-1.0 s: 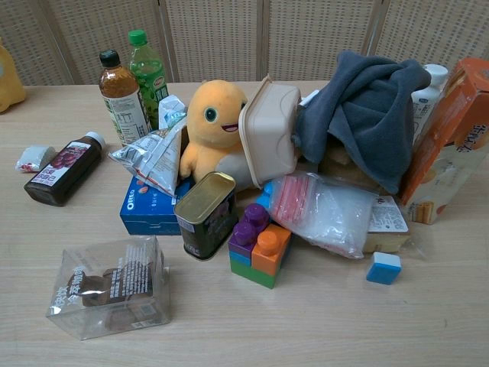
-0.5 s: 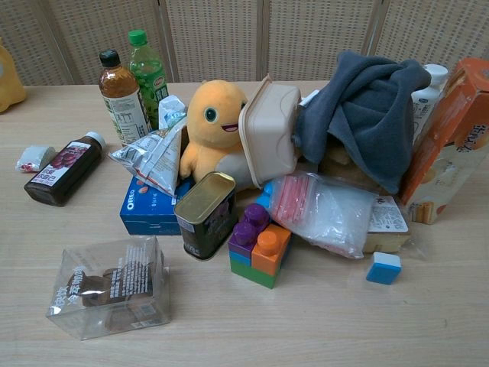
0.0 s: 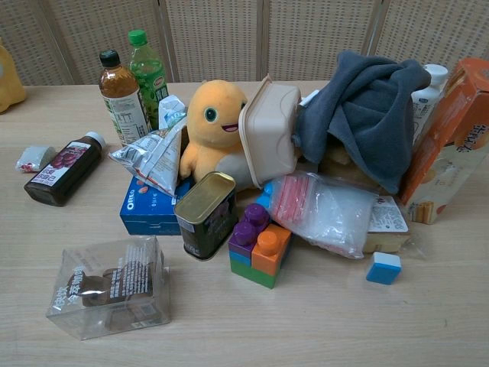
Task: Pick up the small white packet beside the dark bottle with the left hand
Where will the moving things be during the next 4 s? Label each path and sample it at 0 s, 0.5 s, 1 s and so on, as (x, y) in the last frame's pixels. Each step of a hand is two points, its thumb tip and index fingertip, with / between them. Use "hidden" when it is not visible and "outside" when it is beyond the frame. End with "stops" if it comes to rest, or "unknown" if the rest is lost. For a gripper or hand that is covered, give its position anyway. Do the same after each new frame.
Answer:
small white packet: (35, 158) (35, 158) (35, 158) (35, 158) (35, 158) (35, 160) (36, 158) (46, 120) (24, 39)
left robot hand: outside outside (2, 164)/(21, 107) (14, 174)/(40, 116) (21, 178)/(43, 124) (27, 179)/(43, 141) (32, 173)/(42, 144) (43, 137)/(52, 104) outside

